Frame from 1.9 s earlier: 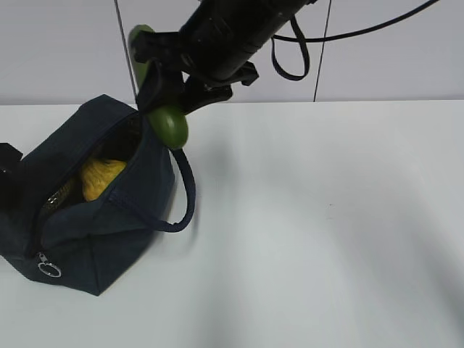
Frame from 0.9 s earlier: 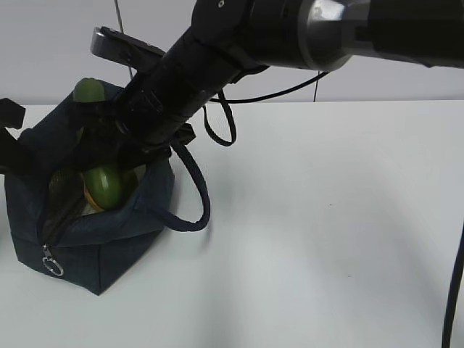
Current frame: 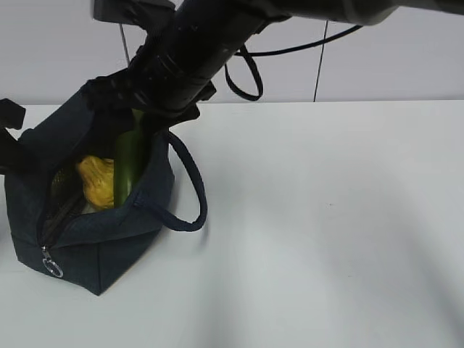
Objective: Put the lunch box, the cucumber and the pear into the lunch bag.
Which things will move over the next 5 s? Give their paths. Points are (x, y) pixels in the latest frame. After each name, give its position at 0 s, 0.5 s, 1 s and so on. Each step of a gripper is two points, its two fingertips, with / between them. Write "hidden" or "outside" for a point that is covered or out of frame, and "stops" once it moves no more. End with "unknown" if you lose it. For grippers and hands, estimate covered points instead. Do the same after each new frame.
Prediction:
dark blue lunch bag: (88, 191) (88, 191) (88, 191) (98, 187) (144, 182) (190, 184) (210, 191) (217, 194) stops
green cucumber: (129, 162) (128, 162) (131, 162) (138, 160) (171, 160) (203, 165) (220, 169) (229, 171) stops
yellow pear: (101, 182) (101, 182) (102, 182) (106, 181) (139, 184) (179, 194) (199, 197) (207, 198) stops
pale green lunch box: (106, 203) (106, 203) (106, 203) (106, 203) hidden (212, 194) (222, 196) (231, 197) stops
robot's left gripper: (32, 167)/(32, 167) (31, 167)/(31, 167) (31, 167)/(31, 167) (31, 168)/(31, 168) (80, 163)/(80, 163) (146, 182)/(146, 182) (150, 184)/(152, 183) (137, 173)/(158, 167) (82, 175)/(102, 178) (49, 206)/(69, 213) (37, 228)/(57, 238)
robot's right gripper: (100, 137)/(143, 131) (148, 141)/(179, 132) (142, 165)/(172, 157) (159, 170)/(160, 170) (216, 132)/(217, 132) (256, 122)/(257, 122) (251, 125)/(258, 121) (240, 128)/(264, 110) (254, 62)/(279, 48) (326, 97)/(350, 80) (398, 236)/(416, 208)

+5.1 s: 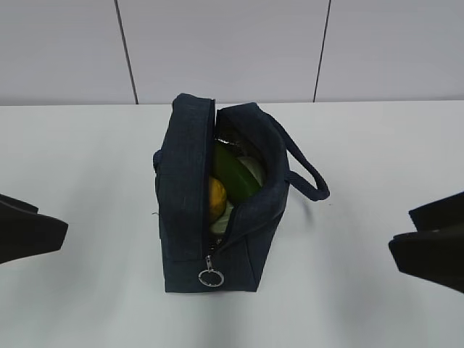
robot's left gripper: (38, 225)/(58, 236) (42, 184)/(62, 193) (85, 198)/(103, 206) (128, 195)/(144, 208) (163, 220)/(180, 234) (165, 212)/(184, 221) (174, 214)/(175, 215) stops
robot's right gripper: (393, 252)/(411, 224) (374, 300)/(394, 277) (331, 284)/(352, 270) (296, 273)/(316, 254) (279, 290)/(293, 273) (265, 309)/(278, 291) (253, 306)/(265, 286) (233, 320)/(244, 299) (217, 294)/(230, 276) (212, 296)/(224, 278) (203, 290)/(215, 272)

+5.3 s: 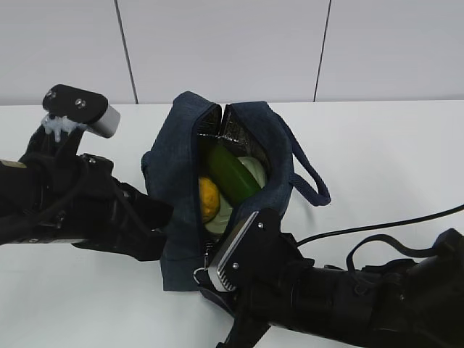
dark blue lunch bag: (216, 191) (216, 191) (216, 191) (216, 191) (215, 192) (214, 194) (213, 195) (211, 196) (211, 196) (211, 197) (210, 200)
green cucumber: (230, 174) (230, 174) (229, 174) (229, 174) (227, 176) (225, 177) (223, 177) (220, 178) hidden hidden hidden
robot's left gripper: (175, 215)/(175, 215) (175, 215)/(175, 215) (175, 214)/(175, 214) (174, 214)/(175, 214) (174, 213)/(175, 214) (175, 215)/(175, 215) (175, 215)/(175, 215) (176, 216)/(176, 216) (177, 217)/(177, 217) (179, 223)/(179, 224) (179, 228)/(179, 229)
robot's right gripper: (204, 288)/(212, 276) (208, 282)/(208, 282) (201, 289)/(201, 289) (207, 274)/(207, 274) (211, 253)/(211, 253) (216, 225)/(216, 225) (222, 194)/(222, 194) (223, 169)/(223, 169) (229, 141)/(229, 141) (228, 136)/(228, 136) (211, 125)/(211, 125)

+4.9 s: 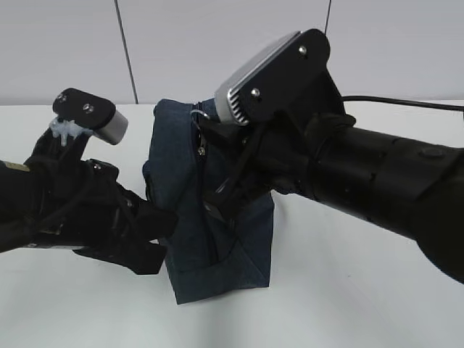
dark blue lunch bag: (210, 199) (210, 202) (210, 201) (210, 201) (208, 201) (204, 207) (206, 215) (210, 221) (208, 218) (213, 201) (216, 188)
robot's left gripper: (179, 228)/(179, 228) (180, 237)/(180, 237) (181, 236)/(181, 236) (179, 225)/(180, 226) (178, 221)/(179, 221) (179, 223)/(179, 223) (181, 236)/(181, 236) (183, 257)/(183, 257) (183, 257)/(183, 257) (185, 265)/(185, 265) (181, 281)/(181, 281)
robot's right gripper: (214, 126)/(214, 126) (208, 126)/(208, 126) (211, 132)/(211, 132) (211, 135)/(211, 135) (203, 123)/(203, 123) (189, 123)/(189, 123) (189, 125)/(189, 125) (199, 123)/(199, 123) (181, 110)/(181, 110) (221, 81)/(221, 81) (222, 65)/(222, 65)

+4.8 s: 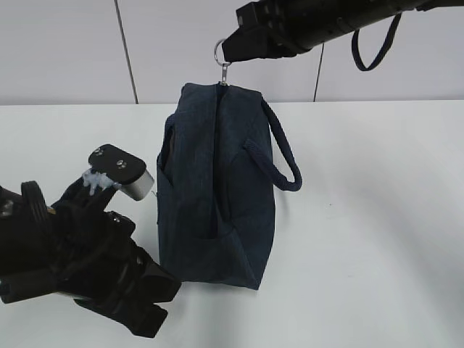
dark blue lunch bag: (216, 186) (215, 190) (212, 190) (209, 190) (208, 191) (212, 194) (213, 197) (213, 198) (210, 201) (211, 205) (212, 205)
robot's left gripper: (182, 292)/(182, 292) (177, 233)/(177, 233) (153, 158)/(172, 162) (163, 160)/(182, 163) (174, 164)/(176, 164) (181, 178)/(183, 179) (184, 189)/(186, 189) (184, 189)/(186, 190) (182, 183)/(184, 184) stops
robot's right gripper: (230, 52)/(230, 52) (219, 68)/(219, 68) (209, 68)/(209, 68) (203, 68)/(203, 68) (207, 66)/(207, 66) (211, 85)/(211, 85) (218, 67)/(218, 67) (229, 72)/(229, 72) (250, 82)/(250, 82) (261, 91)/(261, 91) (274, 91)/(274, 91)

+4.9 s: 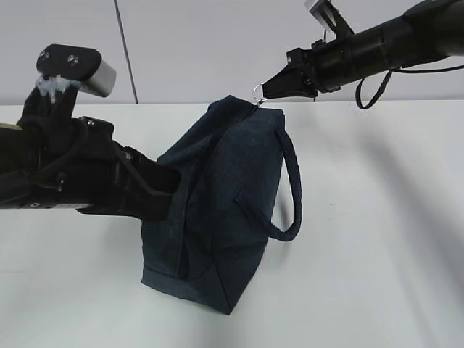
dark blue lunch bag: (212, 206) (211, 201) (210, 197) (208, 193) (208, 193) (208, 193) (206, 194) (205, 195) (207, 195) (210, 195) (214, 193)
robot's left gripper: (182, 184)/(183, 185) (177, 190)/(196, 199) (181, 72)/(216, 75) (195, 61)/(223, 63) (195, 74)/(217, 78) (201, 88)/(223, 91) (203, 94)/(214, 96) (211, 98)/(213, 99) (213, 99)/(214, 99) (219, 92)/(220, 92) (222, 88)/(223, 88)
robot's right gripper: (273, 91)/(273, 91) (281, 86)/(281, 86) (258, 87)/(258, 87) (246, 90)/(246, 90) (245, 89)/(245, 89) (245, 88)/(245, 88) (245, 88)/(245, 88) (245, 88)/(245, 88) (247, 86)/(247, 86) (260, 98)/(260, 98) (258, 110)/(258, 110)

